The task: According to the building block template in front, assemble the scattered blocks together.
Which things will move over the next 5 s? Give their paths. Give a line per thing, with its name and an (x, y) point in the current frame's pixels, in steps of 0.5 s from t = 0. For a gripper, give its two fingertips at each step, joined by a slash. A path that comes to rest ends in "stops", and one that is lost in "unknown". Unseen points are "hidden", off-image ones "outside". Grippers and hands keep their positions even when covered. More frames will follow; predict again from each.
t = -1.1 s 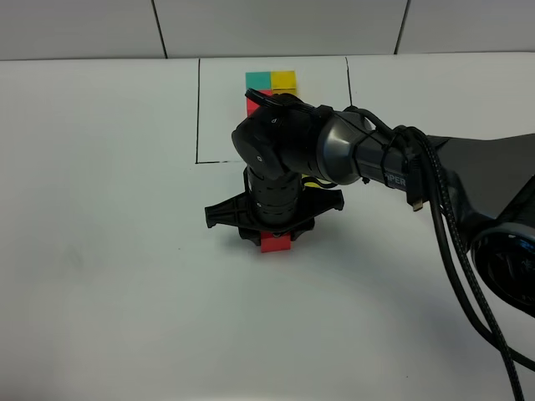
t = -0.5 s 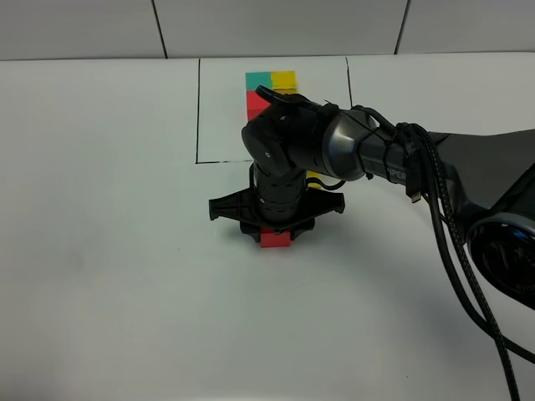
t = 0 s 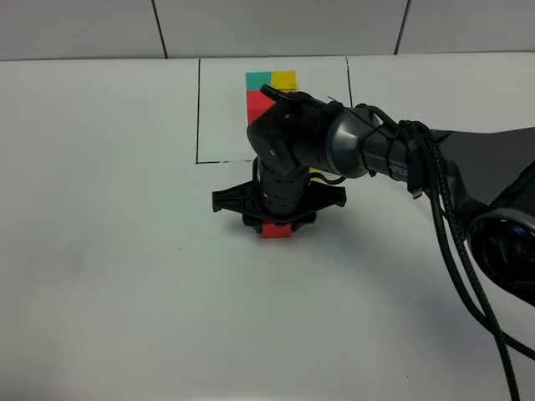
red block: (276, 218) (277, 215) (278, 212) (279, 210) stops
black robot gripper: (259, 230)/(294, 228) (261, 228)/(295, 225) (262, 226)/(296, 223) (263, 224)/(297, 222) (263, 223)/(297, 221) (255, 221)/(303, 217) (243, 221)/(318, 213) (285, 216)/(347, 208) (389, 191)/(402, 185) (455, 175)/(436, 170) outside

